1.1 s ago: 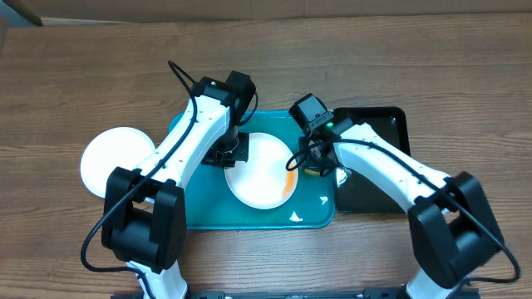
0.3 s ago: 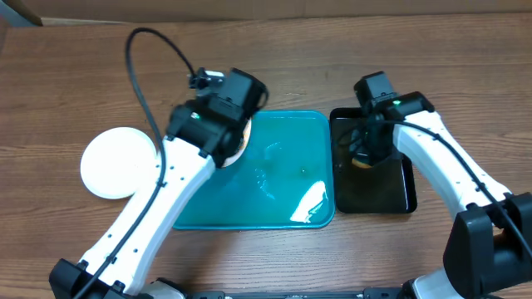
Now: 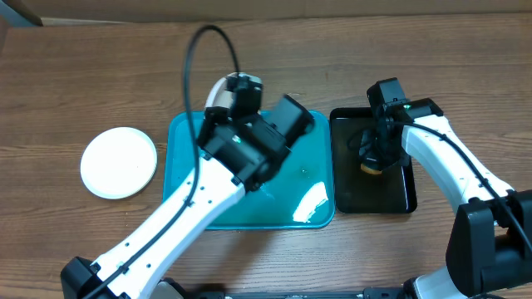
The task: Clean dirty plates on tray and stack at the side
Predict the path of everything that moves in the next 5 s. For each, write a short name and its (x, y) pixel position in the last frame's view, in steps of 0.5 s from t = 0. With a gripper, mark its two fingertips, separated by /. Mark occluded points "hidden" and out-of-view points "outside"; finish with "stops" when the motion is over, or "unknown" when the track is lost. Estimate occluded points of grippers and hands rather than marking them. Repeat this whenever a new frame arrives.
white plate: (229, 110) (235, 108) (197, 115) (131, 140) (117, 159) stops
green and yellow sponge: (371, 160) (370, 161) (370, 161) (370, 162) (368, 162) (360, 158) (355, 161) (362, 153) (364, 164) (361, 160) (359, 159)
robot's left gripper: (207, 113)/(207, 113) (214, 110)/(214, 110) (178, 116)/(178, 116) (78, 151)/(78, 150) (74, 174)/(88, 162) (106, 145)/(137, 123) (170, 142)/(207, 133) (169, 144)/(207, 134) (169, 144)/(207, 136) (168, 147)/(207, 138) (165, 151)/(209, 145)
robot's right gripper: (377, 160)/(377, 160) (375, 161)/(375, 161) (375, 162)/(375, 162) (375, 163)/(375, 163) (375, 163)/(375, 164) (364, 155)/(364, 155) (355, 168)/(355, 168) (367, 151)/(367, 151) (368, 166)/(373, 166) (368, 140)/(390, 143) (379, 136)/(417, 139)

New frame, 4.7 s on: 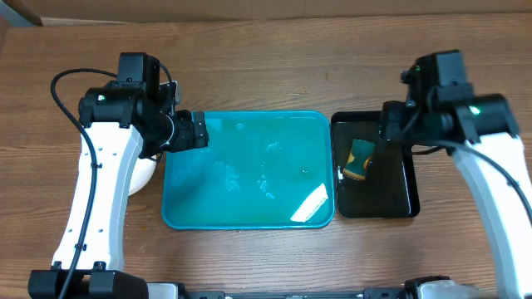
robot's left gripper: (168, 147)/(207, 139) (165, 160)/(213, 161) (141, 210)/(192, 211) (142, 220)/(192, 220) (142, 221)/(193, 221) (142, 221)/(192, 221) (142, 221)/(192, 221) (142, 221)/(192, 221) (141, 194)/(188, 189) (154, 168)/(198, 170) (161, 174)/(204, 177)
robot's right gripper: (379, 127)/(402, 130) (377, 158)/(424, 160) (396, 179)/(446, 181) (398, 178)/(448, 181) (411, 170)/(458, 173) (395, 163)/(439, 162) (383, 171)/(426, 167) stops

